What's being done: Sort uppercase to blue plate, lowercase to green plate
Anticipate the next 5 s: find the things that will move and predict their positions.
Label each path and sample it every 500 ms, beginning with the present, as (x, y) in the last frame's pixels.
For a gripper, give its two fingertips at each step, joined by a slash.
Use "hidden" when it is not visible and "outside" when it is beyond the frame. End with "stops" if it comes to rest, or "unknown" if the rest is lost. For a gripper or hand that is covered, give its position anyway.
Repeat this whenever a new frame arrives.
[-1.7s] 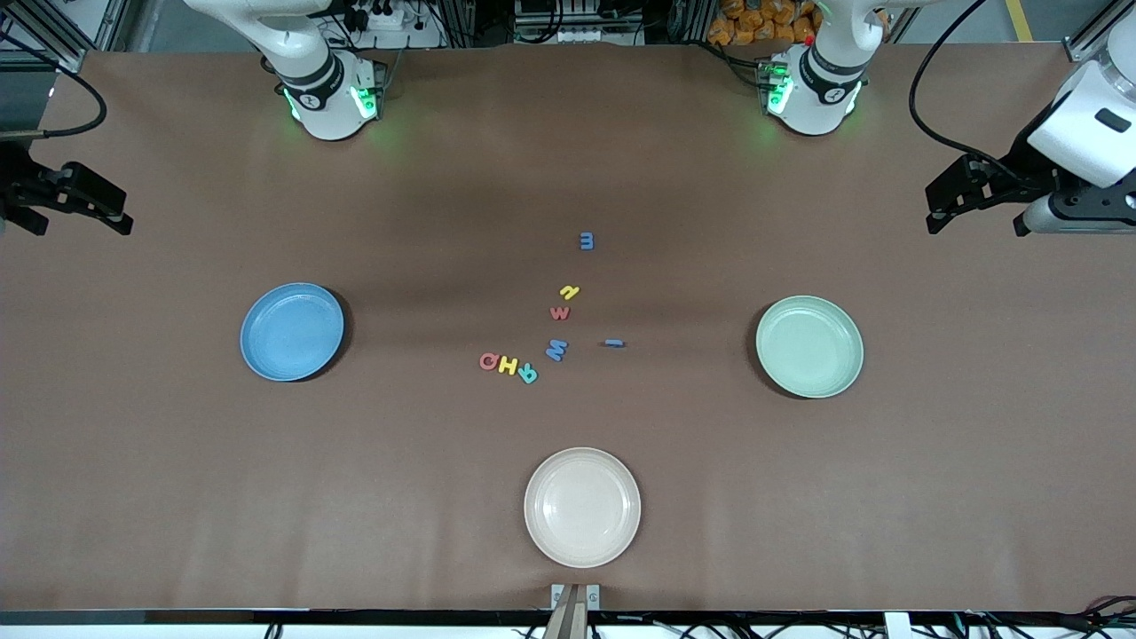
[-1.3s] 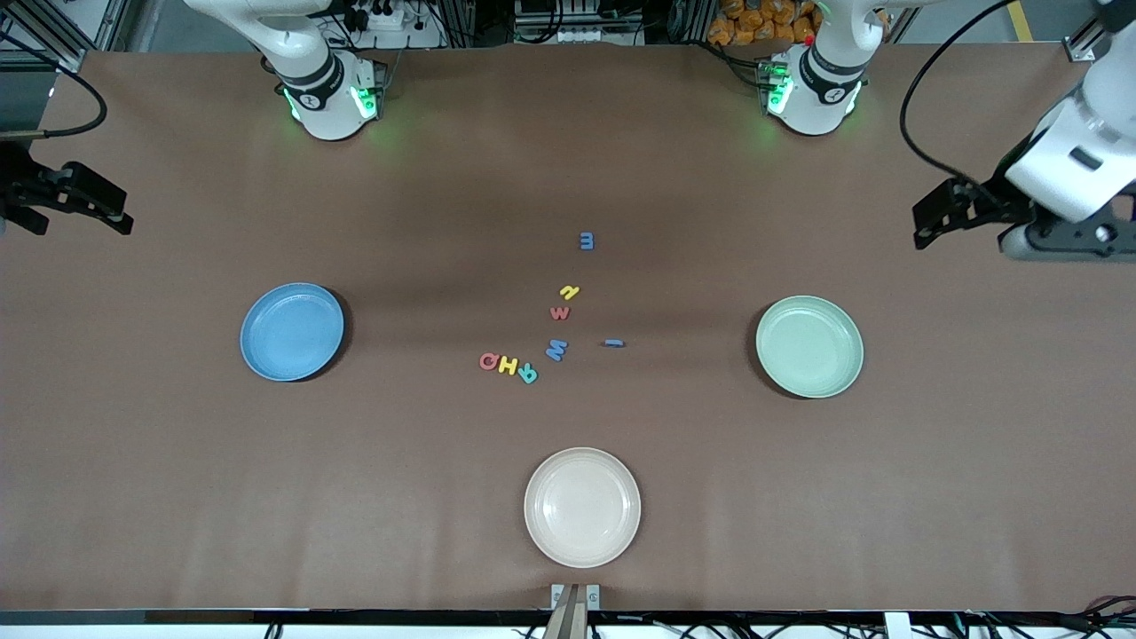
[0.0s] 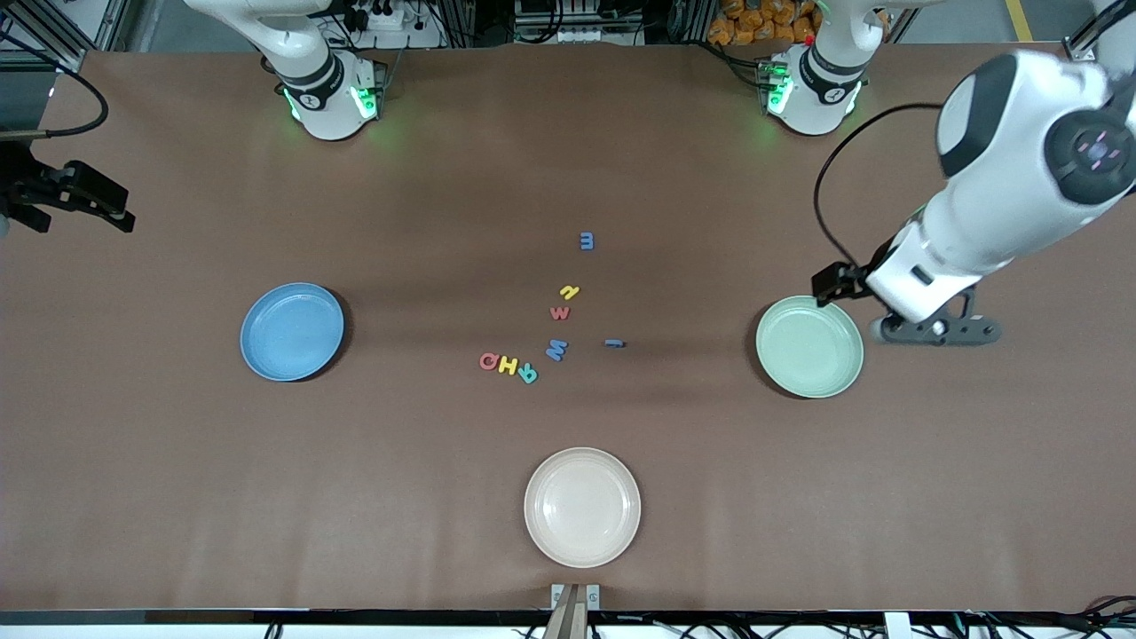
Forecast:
robot's left gripper: (819, 302)/(884, 304) (766, 322)/(825, 324) (760, 334)/(816, 334) (758, 342)/(812, 342) (787, 353)/(841, 348) (793, 359)/(846, 353) (820, 371)/(872, 362) (827, 378)/(879, 368) (747, 365)/(797, 352) (681, 289)/(729, 277) (625, 260)/(671, 247)
robot's right gripper: (54, 227)/(130, 226) (132, 249)/(189, 252) (265, 289)/(311, 299) (387, 290)/(439, 291) (455, 312)/(503, 294) (466, 339)/(503, 313) (478, 347)/(510, 320) (473, 364)/(503, 338) (475, 370)/(501, 346) (474, 372)/(498, 352) (478, 373)/(497, 356)

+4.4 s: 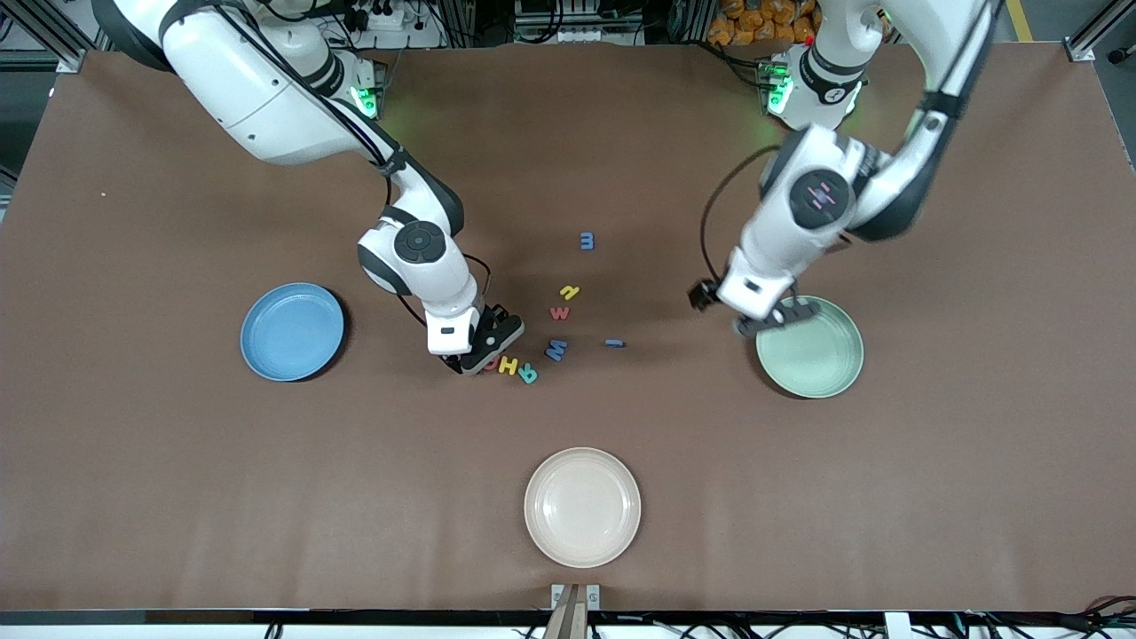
robot's left gripper: (703, 310)/(752, 298) (632, 259)/(679, 247) (605, 264)/(650, 251) (580, 257)/(623, 244) (568, 248)/(612, 240) (566, 250)/(609, 246) (567, 249)/(609, 246) (565, 247)/(603, 245) (576, 249)/(588, 248) (597, 273)/(609, 271) (693, 322)/(706, 318)
robot's right gripper: (475, 371)/(500, 349) (476, 374)/(498, 354) (480, 373)/(496, 359) (480, 374)/(495, 361) (441, 395)/(456, 381) (352, 396)/(368, 381) (296, 349)/(314, 335) (279, 336)/(298, 327) (273, 340)/(305, 325) (313, 336)/(348, 324) (392, 331)/(425, 328)

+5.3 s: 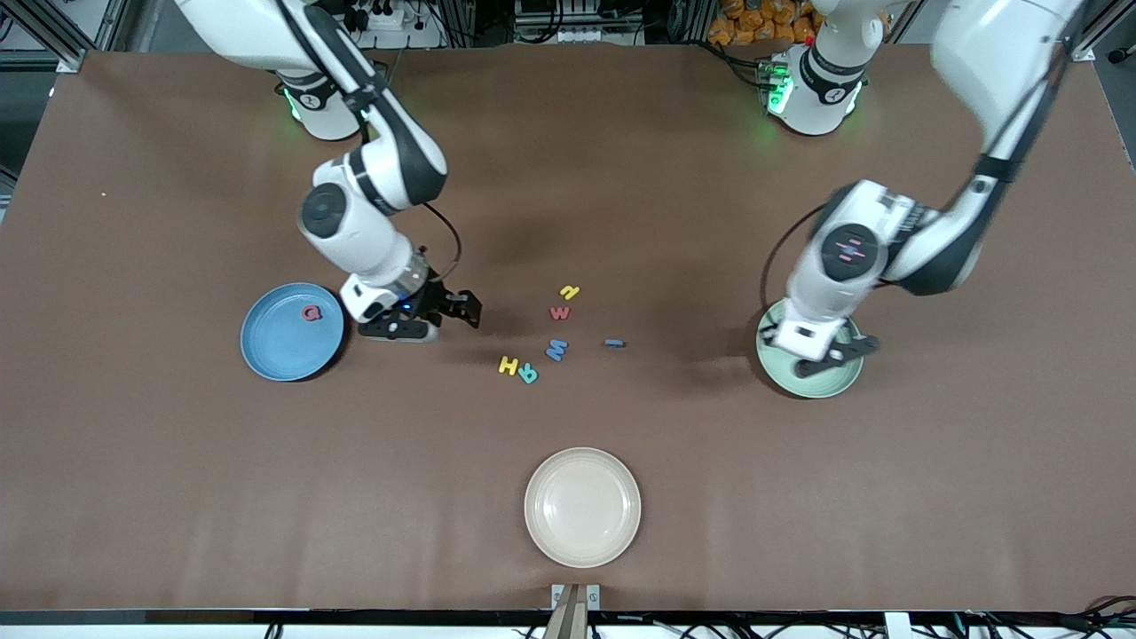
robot's left gripper: (784, 342)/(797, 337) (804, 345)/(822, 339) (791, 349)/(838, 332) (790, 352)/(837, 335) (789, 352)/(836, 336) (789, 353)/(836, 337) (790, 354)/(836, 337) (790, 354)/(837, 337) (789, 355)/(836, 338) (735, 357)/(775, 330) (659, 355)/(682, 315)
robot's right gripper: (439, 323)/(474, 324) (456, 354)/(489, 362) (491, 356)/(523, 364) (497, 354)/(527, 360) (493, 361)/(520, 366) (497, 362)/(518, 366) (498, 363)/(516, 366) (494, 366)/(510, 369) (447, 376)/(464, 376) (362, 365)/(381, 362) (293, 341)/(311, 337)

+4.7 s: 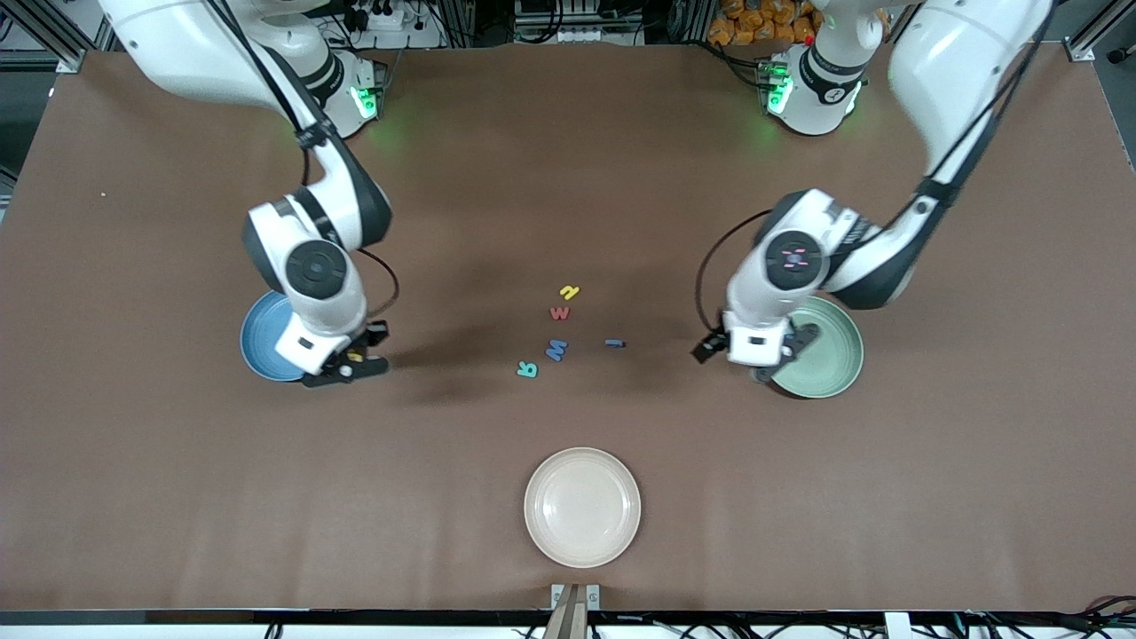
blue letter g: (614, 343) (614, 343) (614, 343) (614, 343) hidden hidden hidden hidden hidden hidden (806, 344)
robot's left gripper: (704, 354)/(740, 323) (654, 361)/(671, 318) (643, 373)/(645, 327) (629, 367)/(631, 322) (617, 366)/(619, 322) (616, 367)/(618, 326) (614, 354)/(615, 344) (640, 372)/(640, 367) (756, 381)/(758, 375) (810, 360)/(812, 354) (802, 371)/(816, 335)
robot's right gripper: (339, 354)/(357, 350) (280, 341)/(297, 336) (270, 341)/(304, 331) (306, 336)/(338, 330) (348, 333)/(377, 329) (413, 332)/(439, 337) (454, 349)/(473, 365) (467, 354)/(493, 371) (472, 362)/(515, 359) (498, 378)/(535, 351) (503, 380)/(531, 354)

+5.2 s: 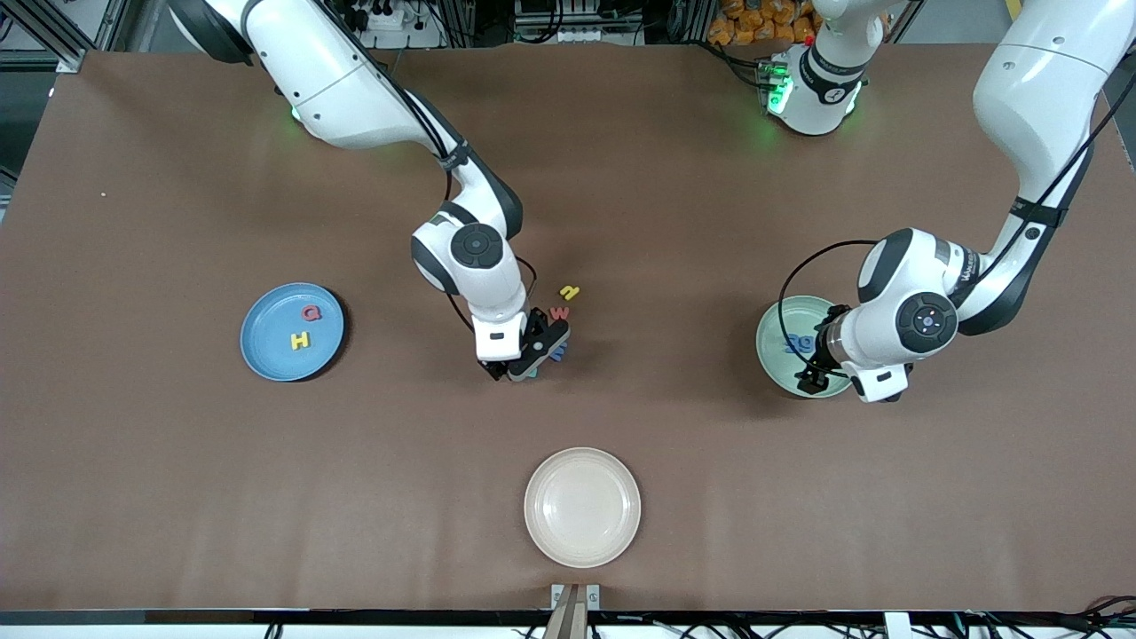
teal letter R: (527, 369) (527, 369) hidden hidden hidden hidden hidden hidden hidden hidden (302, 357)
robot's left gripper: (802, 375)/(819, 331) (803, 376)/(820, 331) (804, 376)/(821, 331) (805, 376)/(821, 332) (804, 376)/(821, 332) (804, 376)/(821, 332) (790, 375)/(808, 331) (754, 364)/(777, 323) (664, 324)/(698, 290) (592, 299)/(632, 274) (587, 322)/(629, 304)
robot's right gripper: (509, 376)/(535, 352) (513, 372)/(538, 350) (516, 374)/(539, 353) (520, 375)/(540, 357) (525, 372)/(539, 360) (526, 372)/(536, 363) (518, 379)/(529, 370) (435, 384)/(447, 373) (336, 368)/(347, 357) (279, 350)/(290, 340) (276, 354)/(295, 336)

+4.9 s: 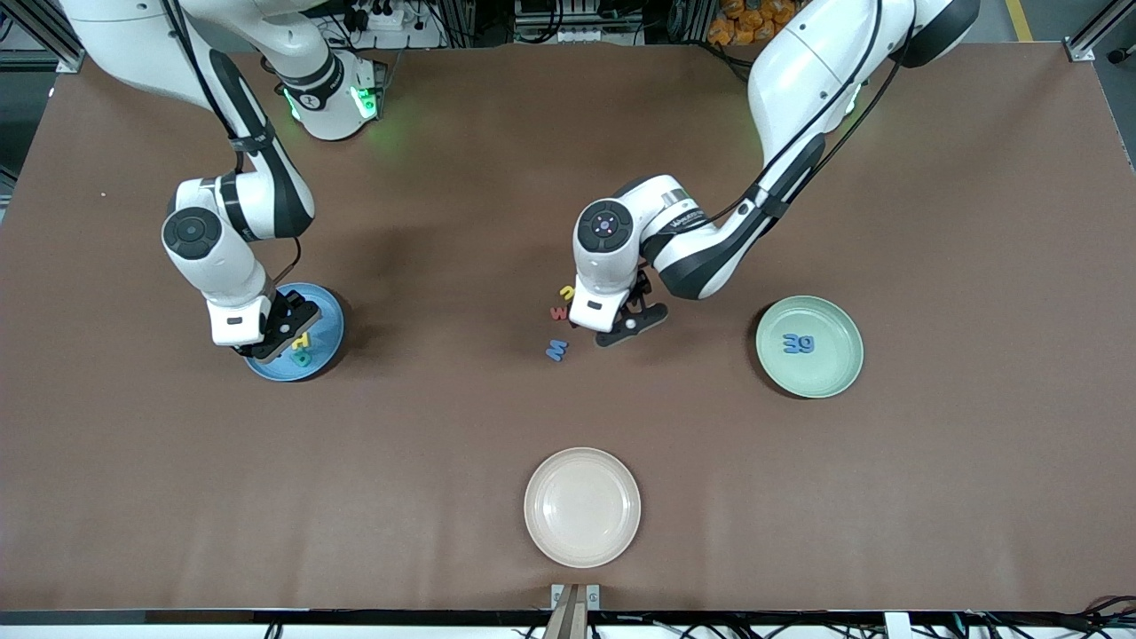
robot's left gripper: (588, 321)/(630, 300) (563, 332)/(610, 325) (533, 316)/(578, 313) (539, 314)/(583, 311) (542, 313)/(585, 311) (544, 313)/(587, 311) (546, 313)/(585, 310) (553, 310)/(571, 308) (593, 331)/(612, 326) (719, 368)/(738, 359) (788, 349)/(807, 342)
robot's right gripper: (277, 353)/(294, 337) (283, 353)/(306, 335) (293, 350)/(318, 334) (293, 349)/(317, 334) (294, 349)/(317, 335) (297, 348)/(316, 336) (297, 350)/(322, 335) (293, 352)/(326, 331) (314, 354)/(348, 338) (410, 346)/(446, 340) (487, 353)/(519, 365)

